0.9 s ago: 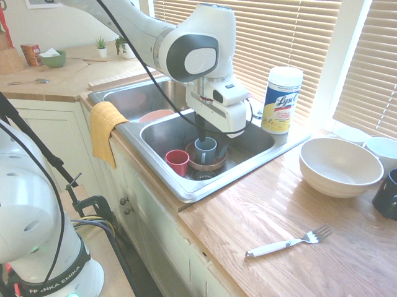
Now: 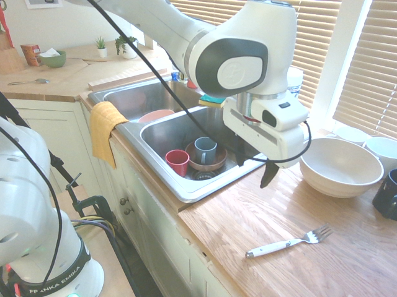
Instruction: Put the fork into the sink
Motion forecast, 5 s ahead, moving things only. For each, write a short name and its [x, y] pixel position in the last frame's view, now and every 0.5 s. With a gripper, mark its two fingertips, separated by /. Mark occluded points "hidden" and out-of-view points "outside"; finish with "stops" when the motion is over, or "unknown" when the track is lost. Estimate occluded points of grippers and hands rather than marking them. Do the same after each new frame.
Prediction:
white-handled fork: [290, 243] [290, 243] [290, 243] [290, 243] [290, 243] [289, 238] [269, 168] [251, 146] [235, 147] [228, 153] [227, 163]
gripper: [266, 186]/[244, 166] [276, 237]/[253, 209] [279, 265]/[257, 233] [279, 261]/[257, 230] [275, 254]/[261, 234] [270, 246]/[266, 241] [264, 173]/[262, 172] [229, 130]/[229, 129] [222, 143]/[221, 142] [220, 163]/[220, 163] [221, 175]/[220, 174]

